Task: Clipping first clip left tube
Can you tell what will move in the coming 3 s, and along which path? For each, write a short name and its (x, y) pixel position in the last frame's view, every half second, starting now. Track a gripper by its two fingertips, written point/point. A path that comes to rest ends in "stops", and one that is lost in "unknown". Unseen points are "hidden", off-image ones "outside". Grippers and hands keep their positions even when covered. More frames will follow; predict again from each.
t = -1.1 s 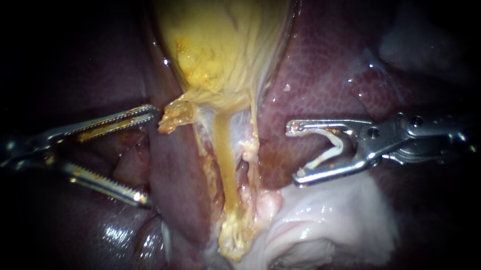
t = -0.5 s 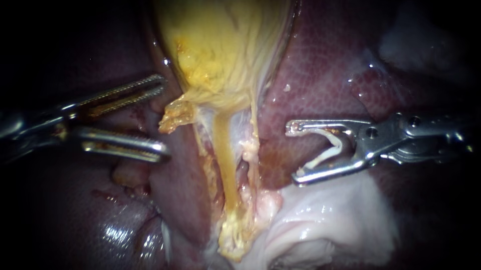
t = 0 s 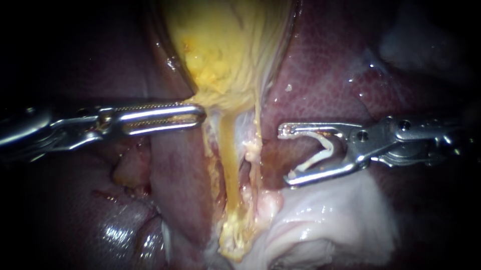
white surgical clip: (314, 153) (291, 172) (256, 191) (241, 200) (234, 217) (219, 221) (216, 220)
yellow gallbladder with duct: (228, 69) (217, 65) stops
left gripper: (202, 110)/(204, 119) (173, 96)/(175, 105) (162, 101)/(163, 110) (162, 106)/(164, 115) (164, 98)/(166, 107) (172, 98)/(173, 107) (171, 100)/(173, 109)
right gripper: (279, 130)/(286, 182) (258, 150)/(264, 199) (230, 171)/(231, 216) (217, 181)/(216, 223) (203, 201)/(214, 244) (191, 220)/(195, 235) (189, 222)/(191, 231)

